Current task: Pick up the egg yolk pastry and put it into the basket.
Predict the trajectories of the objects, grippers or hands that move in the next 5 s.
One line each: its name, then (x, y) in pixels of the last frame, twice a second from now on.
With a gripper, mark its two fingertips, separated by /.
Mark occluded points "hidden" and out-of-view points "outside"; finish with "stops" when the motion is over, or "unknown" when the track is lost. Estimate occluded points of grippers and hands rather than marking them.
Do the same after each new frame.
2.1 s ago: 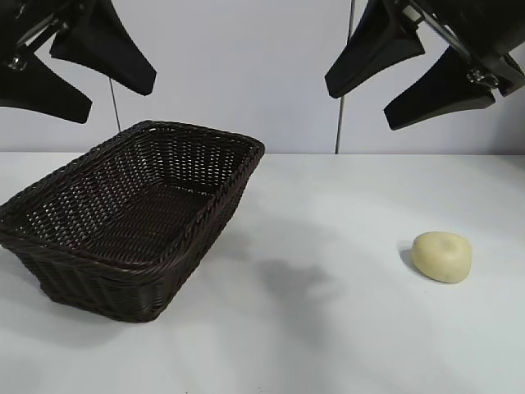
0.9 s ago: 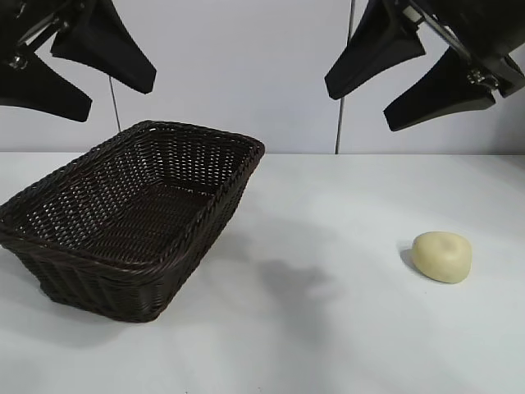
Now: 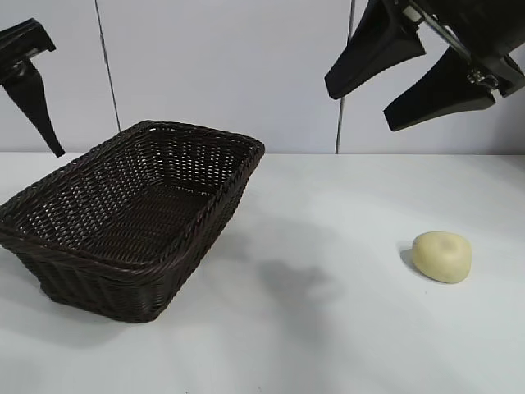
dark brown wicker basket: (131, 218) (131, 218) (132, 219) (139, 220) (155, 222) (168, 202) (188, 177) (202, 199) (213, 227) (215, 234) (217, 240)
robot's left gripper: outside/(43, 173) (7, 266)/(65, 219) (44, 313)/(95, 270) (75, 299)/(83, 291) (70, 295)/(78, 287) (69, 231)/(78, 225) (63, 204)/(73, 200) (89, 200)/(97, 198) (111, 221)/(118, 220) (115, 229)/(122, 227) (97, 226)/(136, 218)
robot's right gripper: (329, 102)/(370, 126) (329, 102)/(370, 126) (329, 102)/(370, 126) (330, 104)/(371, 128) (331, 105)/(372, 129) (334, 112)/(374, 134) stops

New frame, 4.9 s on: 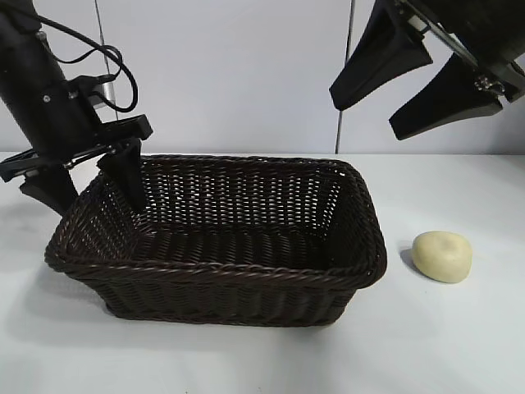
robot's left gripper: (103, 230)/(139, 222) (56, 180)/(97, 177) outside/(19, 172) outside outside outside stops
robot's right gripper: (334, 112)/(375, 135) (334, 112)/(375, 135) (335, 113)/(376, 136) (335, 113)/(376, 136) (335, 113)/(376, 136) (335, 113)/(376, 136) (335, 113)/(376, 136) (335, 113)/(376, 137) (335, 113)/(378, 139) (392, 128)/(438, 146) (460, 150)/(507, 170)

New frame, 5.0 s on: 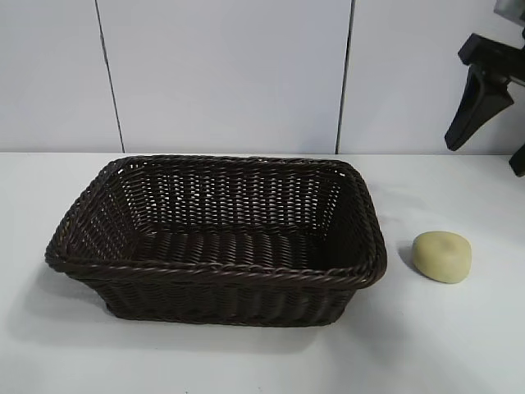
pale yellow egg yolk pastry: (441, 257) (442, 256) (443, 255) (449, 233) (457, 133) (344, 121) (272, 142) (245, 179) (226, 229) (226, 244) (226, 245)
robot's right gripper: (458, 155)/(504, 174) (434, 222)/(477, 241) (431, 261)/(464, 277) (447, 250)/(449, 251) (457, 134)/(459, 135) (335, 128)/(337, 129) (226, 118)/(228, 119) (222, 187)/(224, 188) (211, 203)/(237, 213) (184, 172)/(234, 190) (267, 151)/(317, 153)

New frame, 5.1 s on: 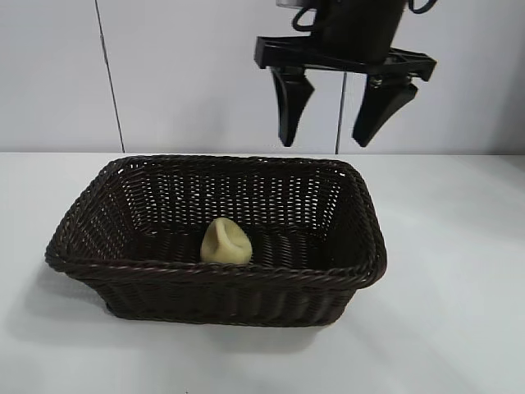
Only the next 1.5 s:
robot's right gripper: (286, 149)/(335, 152) (418, 139)/(468, 141) (493, 151)/outside outside

